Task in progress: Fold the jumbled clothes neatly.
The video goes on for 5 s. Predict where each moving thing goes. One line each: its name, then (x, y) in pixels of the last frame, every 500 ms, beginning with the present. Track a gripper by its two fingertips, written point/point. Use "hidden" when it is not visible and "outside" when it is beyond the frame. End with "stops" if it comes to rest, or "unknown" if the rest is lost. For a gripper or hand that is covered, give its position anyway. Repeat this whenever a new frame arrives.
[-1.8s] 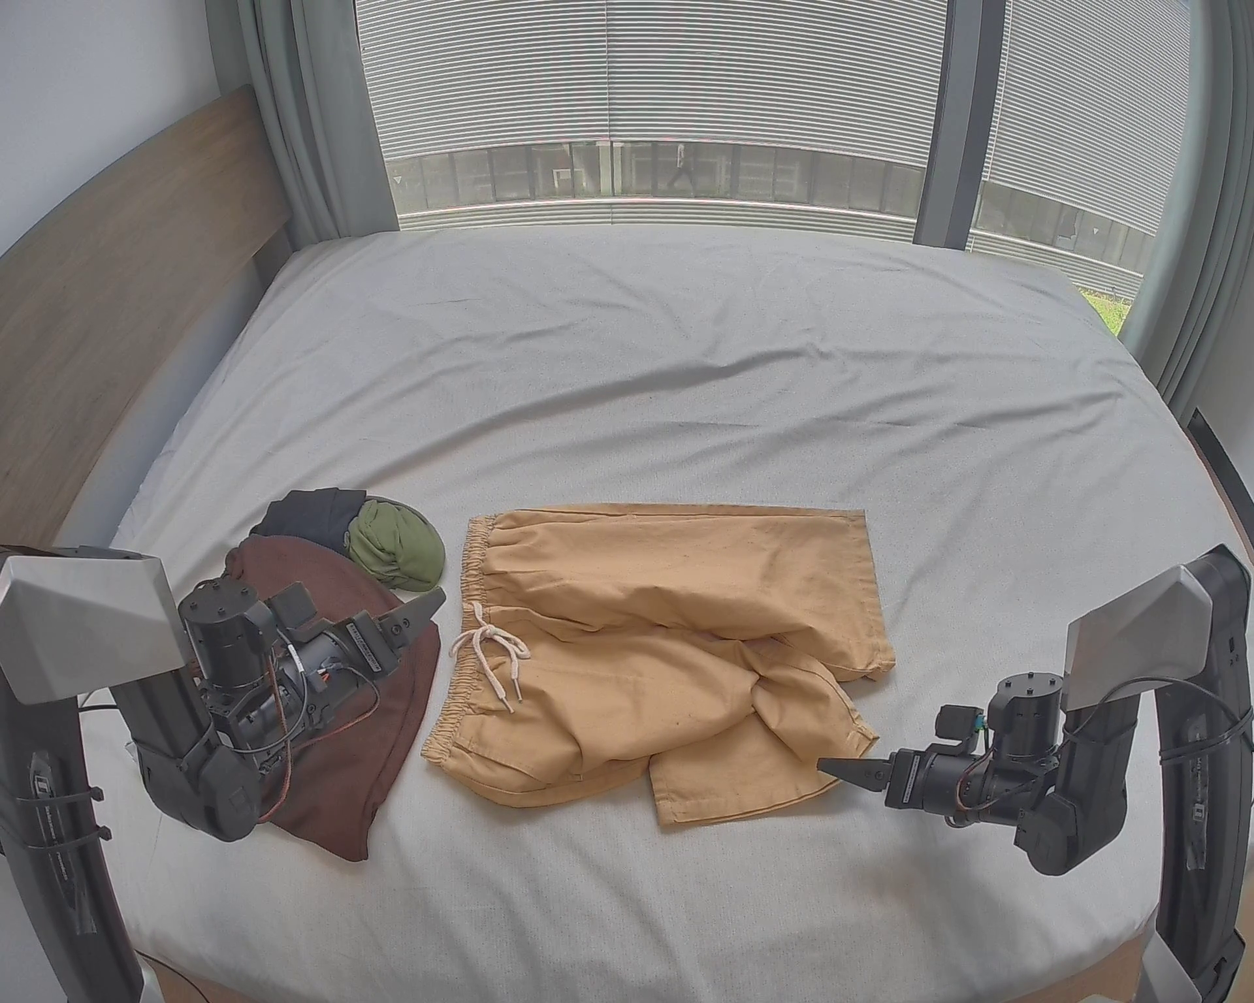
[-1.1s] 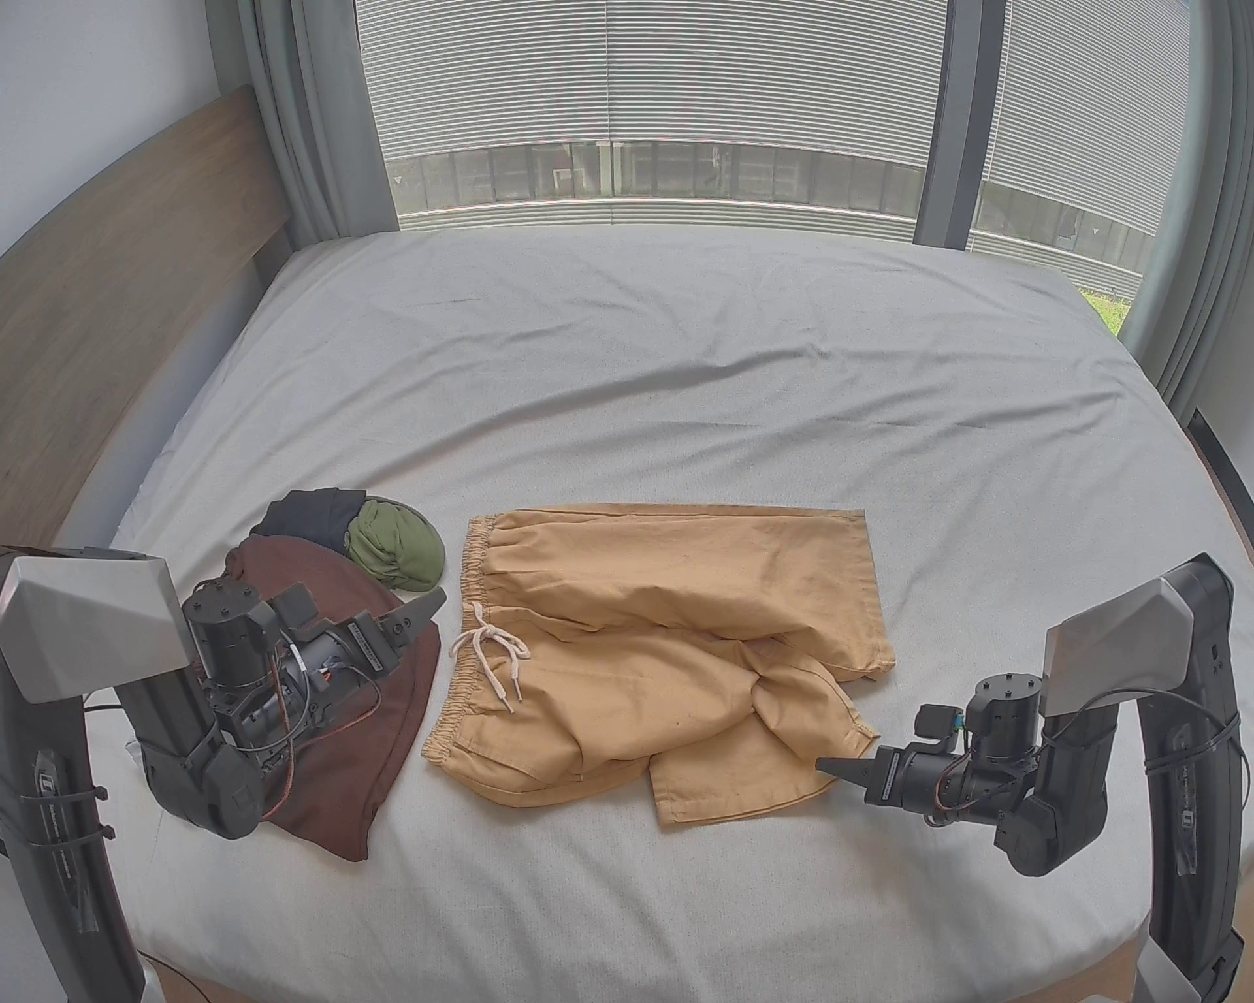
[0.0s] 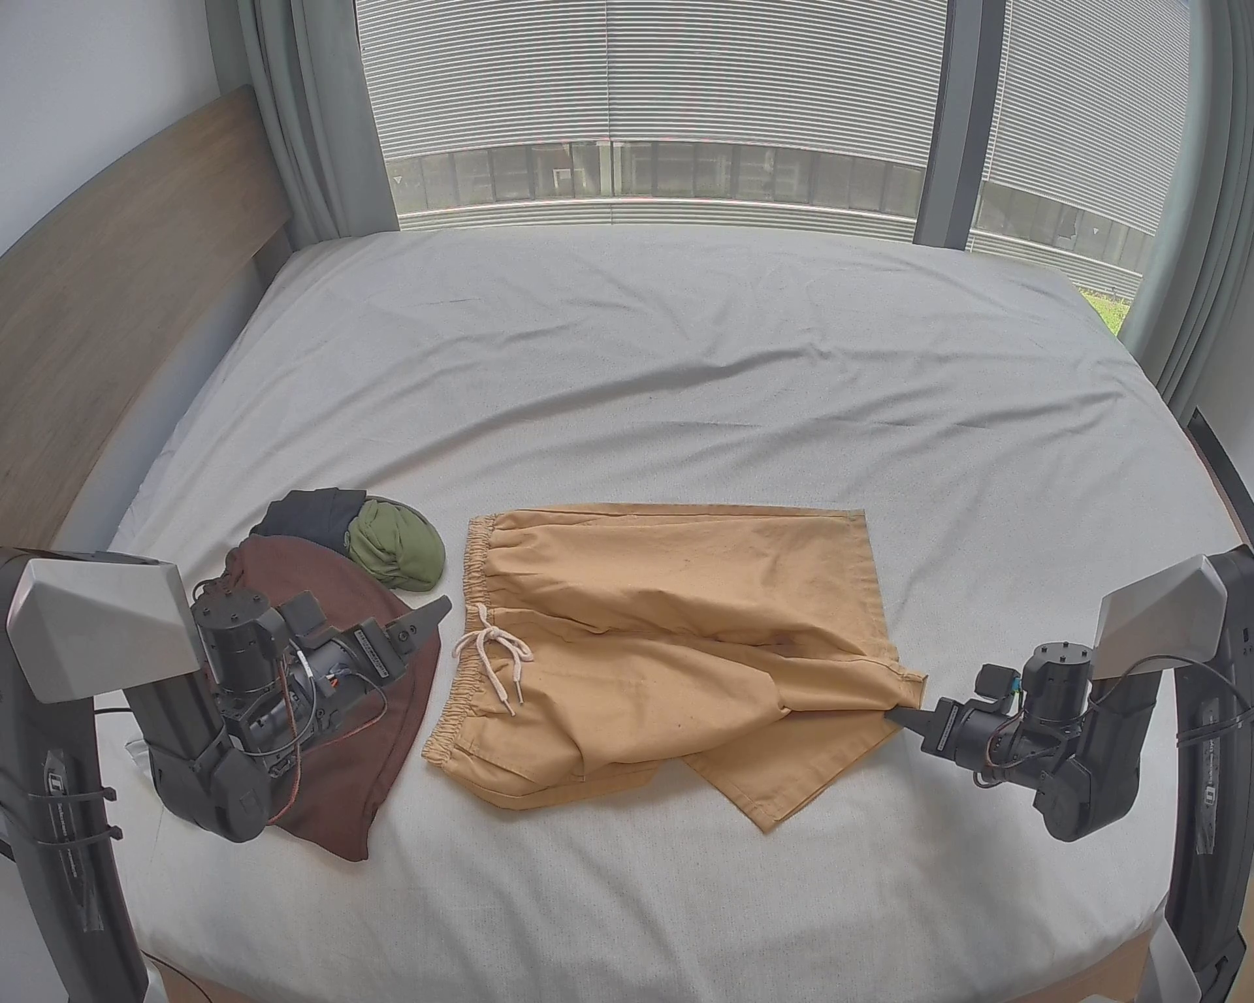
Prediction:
robot's left gripper: (388, 628)/(445, 602) (389, 629)/(446, 604) (388, 628)/(445, 602) (385, 623)/(442, 596) (385, 623)/(441, 596) (384, 623)/(440, 596) (393, 652)/(451, 627) (409, 689)/(469, 668) (413, 722)/(476, 703) (416, 750)/(479, 730) (434, 751)/(462, 742)
robot's right gripper: (892, 706)/(893, 707) (830, 752)/(877, 756) (785, 779)/(837, 782) (757, 780)/(812, 782) (785, 776)/(787, 776) (819, 813)/(822, 813) (878, 813)/(881, 813) (871, 791)/(925, 801) (884, 770)/(936, 781) stops

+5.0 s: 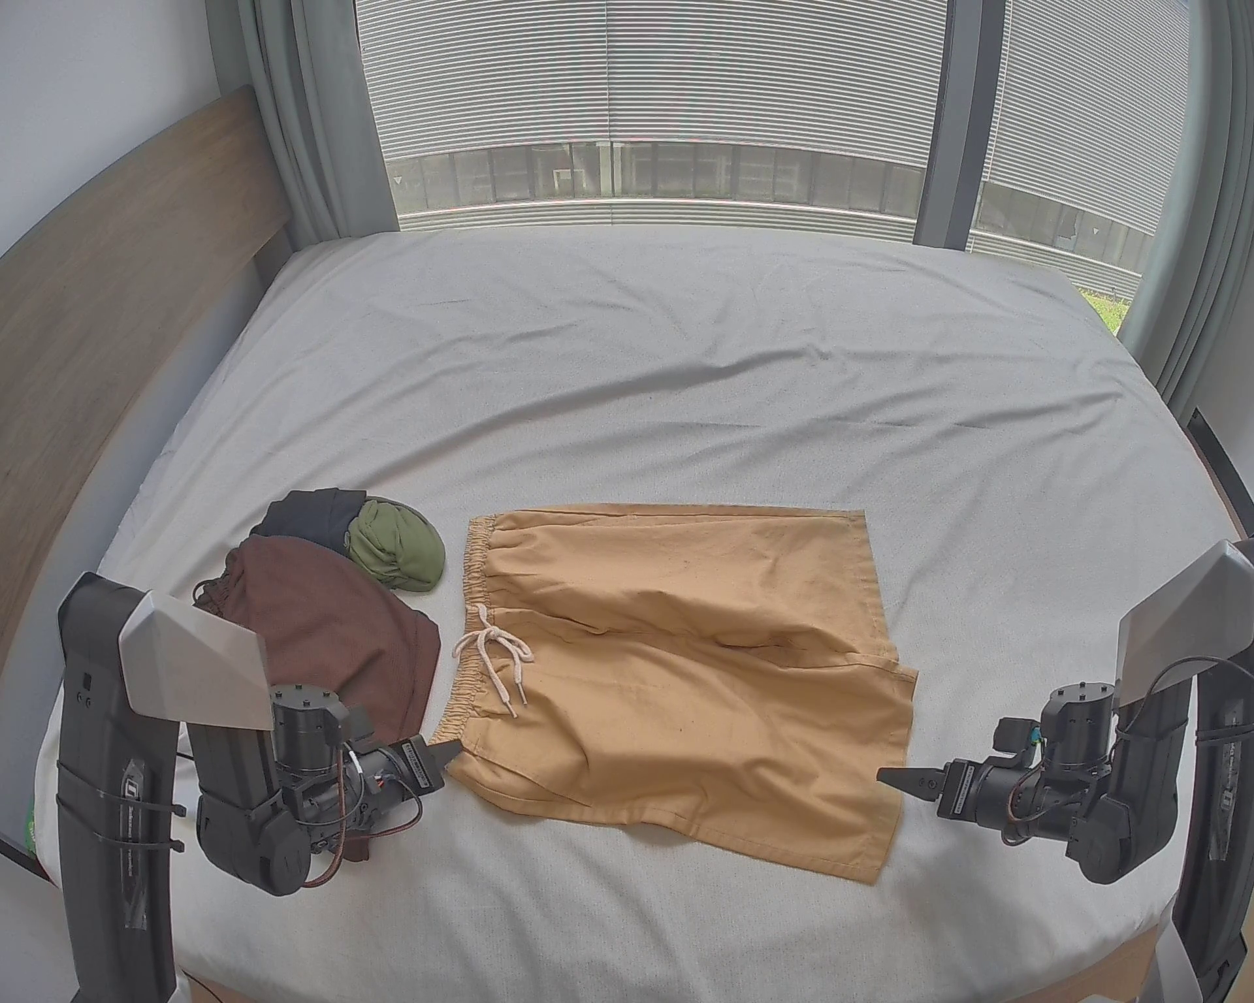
tan drawstring shorts: (682, 674) (684, 674) (684, 674) (684, 675) (684, 676) (678, 701) (677, 707) (676, 706) (675, 691) (674, 674) (674, 665)
robot's left gripper: (434, 751)/(462, 742) (448, 731)/(452, 730) (449, 729)/(453, 728) (448, 730)/(452, 729) (445, 746)/(450, 745) (415, 801)/(420, 800) (411, 826)/(416, 826) (420, 806)/(425, 806) (418, 719)/(423, 718) (420, 696)/(425, 695) (420, 684)/(424, 683)
robot's right gripper: (882, 769)/(935, 780) (861, 821)/(917, 822) (833, 863)/(893, 859) (853, 862)/(868, 861) (873, 867)/(877, 867) (890, 865)/(893, 864) (892, 865)/(895, 865) (898, 863)/(901, 862) (912, 796)/(916, 796) (917, 742)/(920, 742) (919, 720)/(922, 720)

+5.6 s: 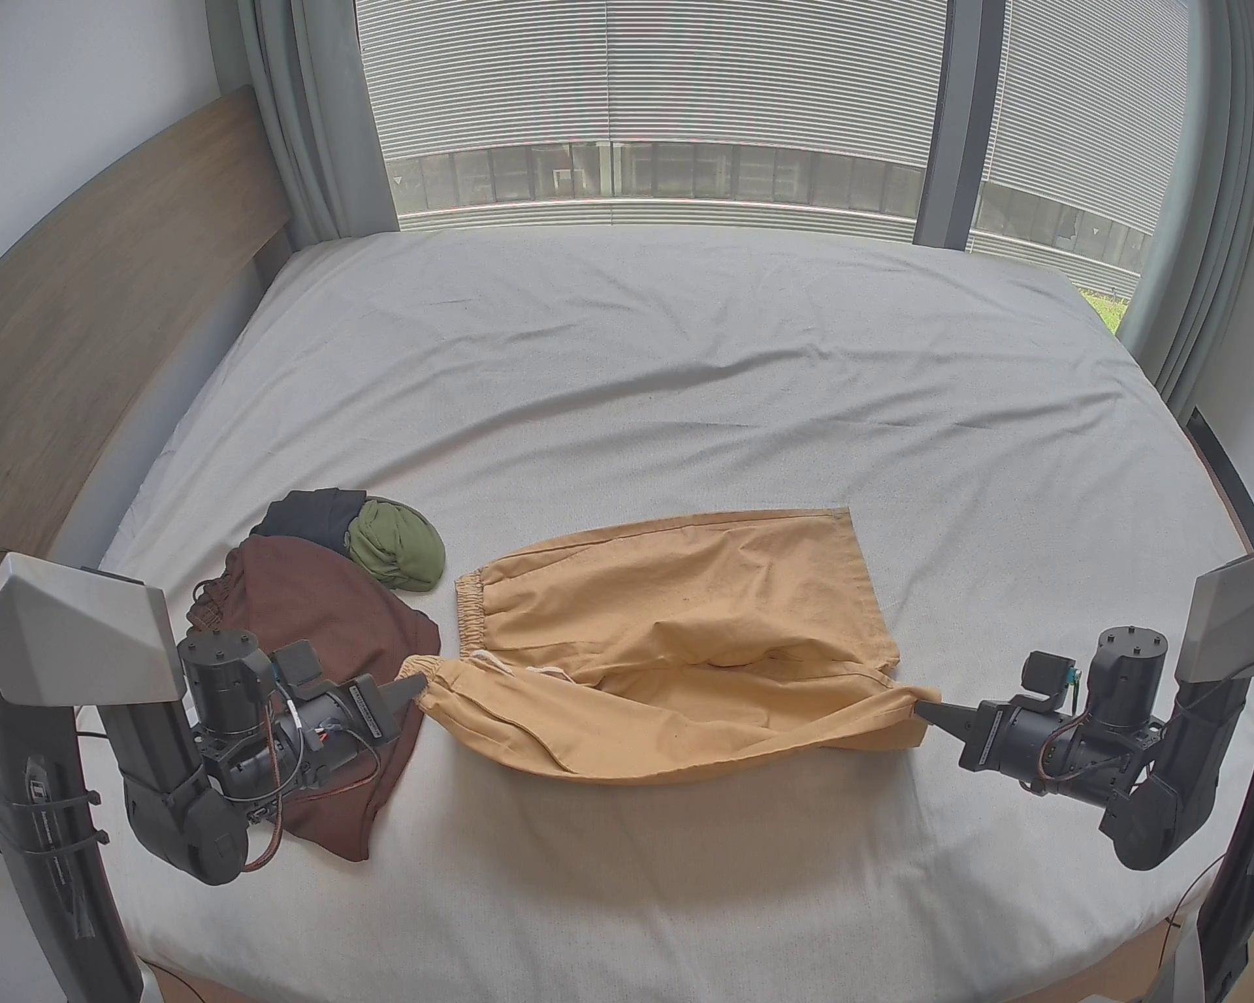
tan drawstring shorts: (674, 654) (680, 637) (681, 627) (681, 619) (684, 610) (686, 603) stops
robot's left gripper: (417, 678)/(421, 677) (416, 656)/(420, 654) (418, 642)/(422, 639) (412, 623)/(416, 620) (407, 604)/(410, 601) (406, 591)/(409, 587) (409, 588)/(413, 584) (416, 577)/(419, 573) (425, 575)/(429, 571) (435, 569)/(438, 565) (439, 562)/(443, 559)
robot's right gripper: (920, 701)/(924, 701) (932, 661)/(935, 661) (924, 625)/(927, 626) (921, 588)/(924, 589) (924, 534)/(927, 536) (922, 502)/(925, 504) (909, 489)/(911, 491) (897, 483)/(901, 485) (889, 482)/(892, 484) stops

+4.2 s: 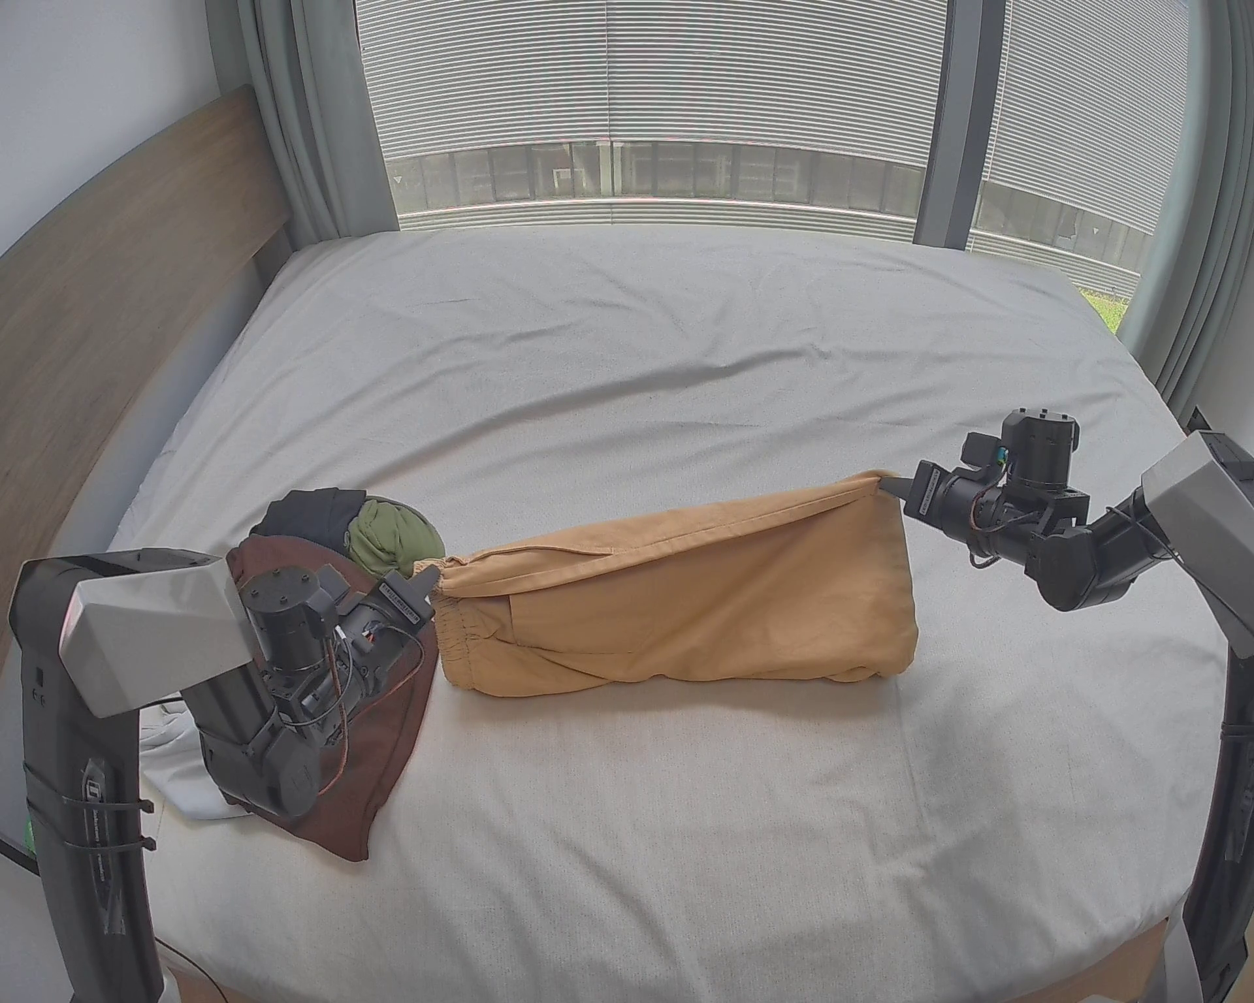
robot's left gripper: (430, 573)/(434, 569) (437, 567)/(440, 563) (440, 564)/(444, 561) (414, 577)/(457, 530) (404, 587)/(447, 538) (412, 613)/(470, 586) (422, 632)/(482, 608) (424, 636)/(484, 613) stops
robot's right gripper: (887, 479)/(890, 480) (883, 481)/(886, 483) (878, 485)/(881, 486) (852, 462)/(902, 485) (843, 508)/(899, 530) (856, 601)/(909, 624) (843, 664)/(896, 686) (822, 662)/(871, 691) (824, 624)/(866, 660) (818, 619)/(859, 653) (837, 629)/(840, 631)

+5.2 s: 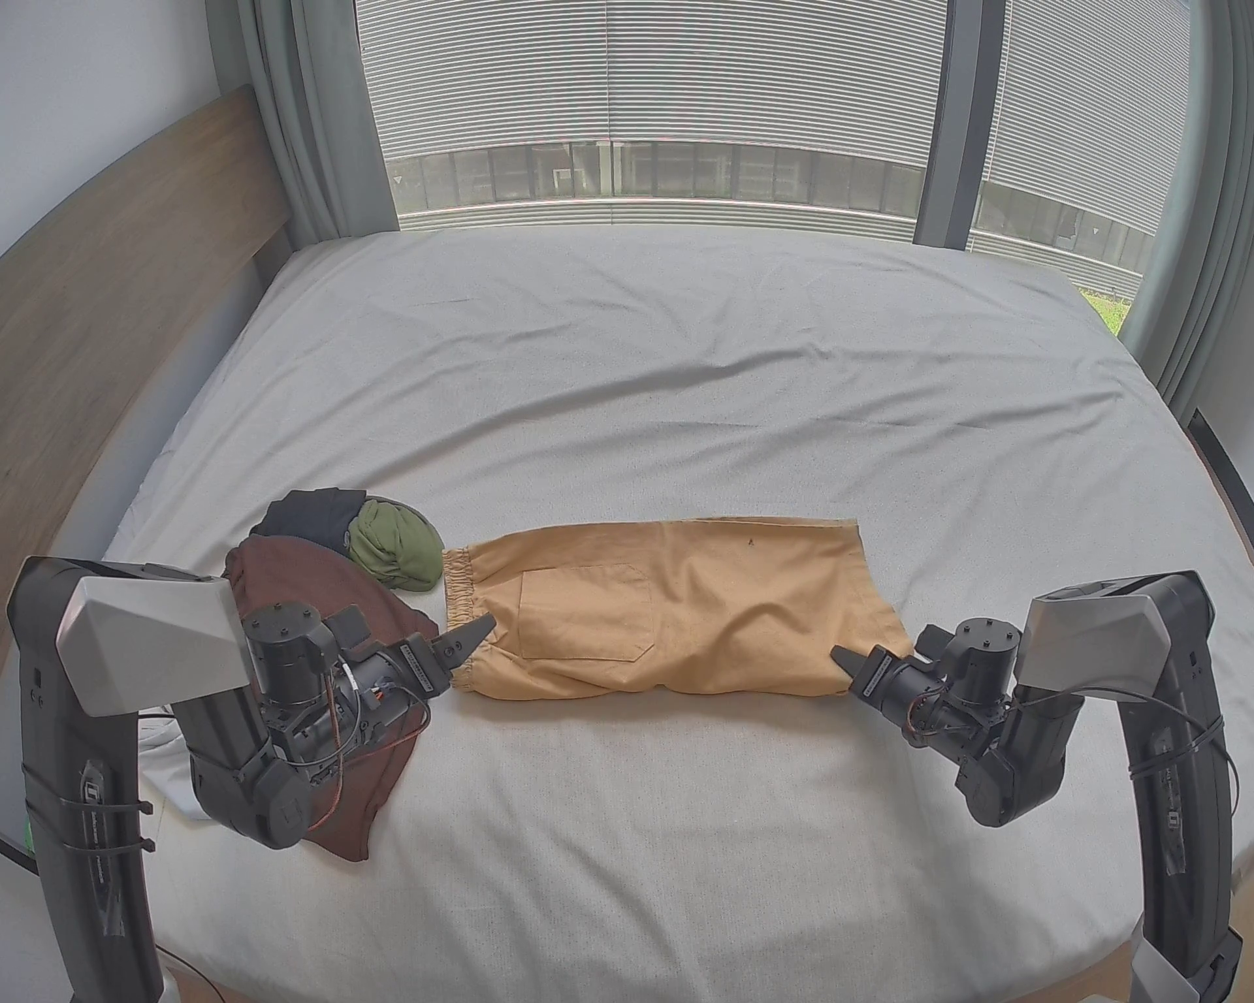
tan drawstring shorts: (674, 611) (703, 654) (733, 697) (756, 731) stops
robot's left gripper: (430, 642)/(490, 619) (431, 645)/(491, 622) (429, 648)/(489, 624) (437, 662)/(496, 636) (450, 683)/(507, 659) (471, 694)/(521, 660) (498, 732)/(550, 699) (513, 748)/(568, 717) (532, 747)/(587, 717) (543, 733)/(595, 696) (525, 759)/(584, 725)
robot's right gripper: (837, 646)/(839, 648) (874, 728)/(878, 729) (937, 790)/(941, 791) (889, 820)/(952, 823) (813, 864)/(877, 850) (806, 829)/(864, 815) (828, 785)/(879, 778) (827, 780)/(878, 774) stops

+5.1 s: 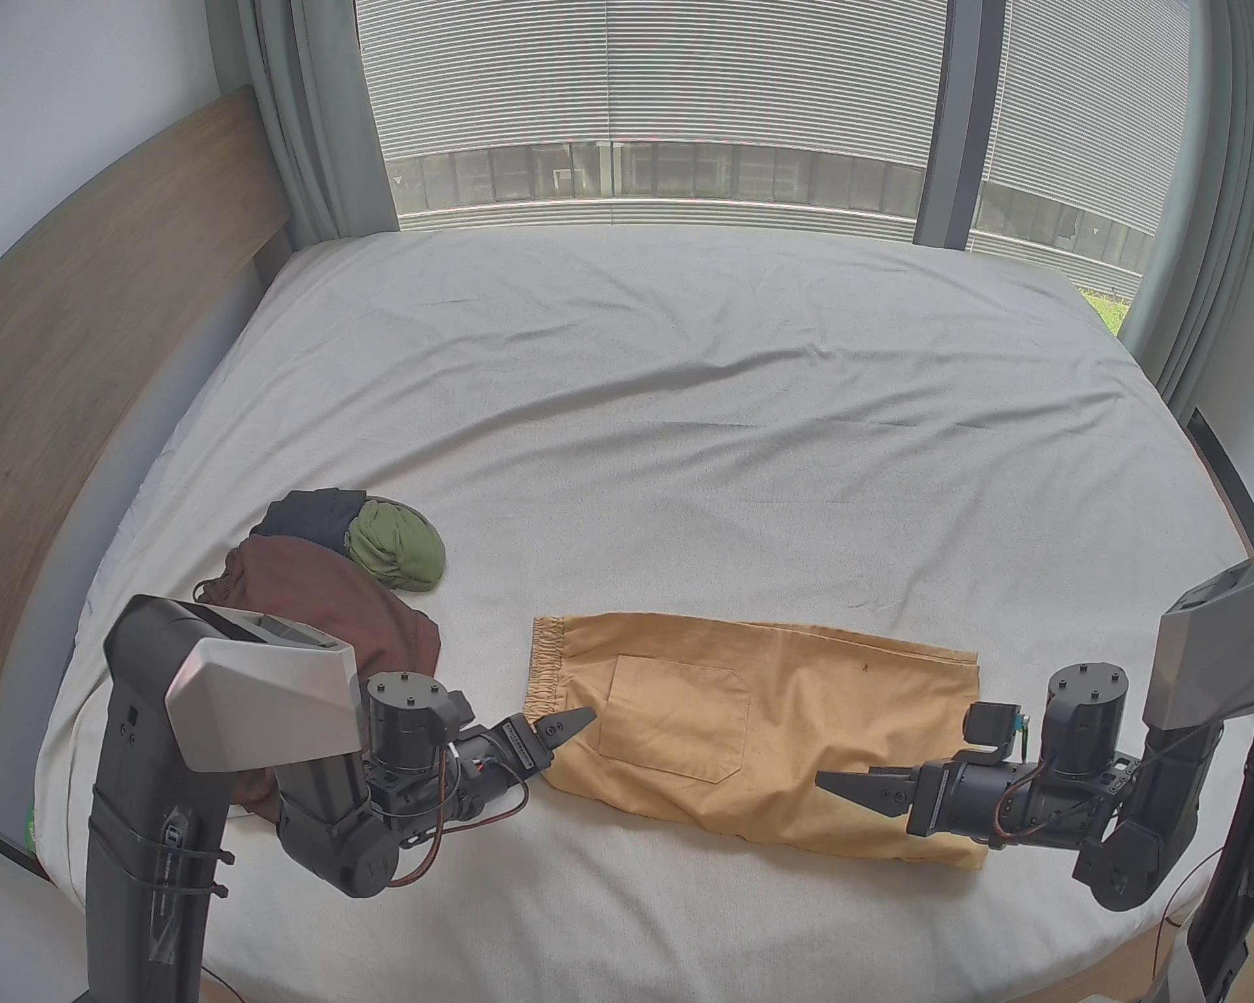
tan drawstring shorts: (758, 735) (755, 733) (752, 731) (733, 740) (703, 755) (674, 770) (669, 778) (683, 780) (701, 780) (718, 780) (732, 782)
robot's left gripper: (531, 747)/(590, 713) (543, 735)/(600, 700) (560, 710)/(568, 706) (496, 722)/(504, 719) (414, 733)/(422, 730) (398, 722)/(405, 719) (473, 740)/(482, 740) (543, 728)/(553, 730) (627, 743)/(637, 746) (694, 747)/(705, 751) (753, 764)/(764, 768)
robot's right gripper: (821, 771)/(873, 765) (820, 766)/(872, 761) (820, 764)/(872, 759) (819, 766)/(871, 760) (818, 767)/(870, 761) (813, 773)/(865, 767) (813, 772)/(866, 766) (813, 771)/(865, 765) (814, 765)/(867, 760) (825, 726)/(878, 727) (855, 671)/(905, 683)

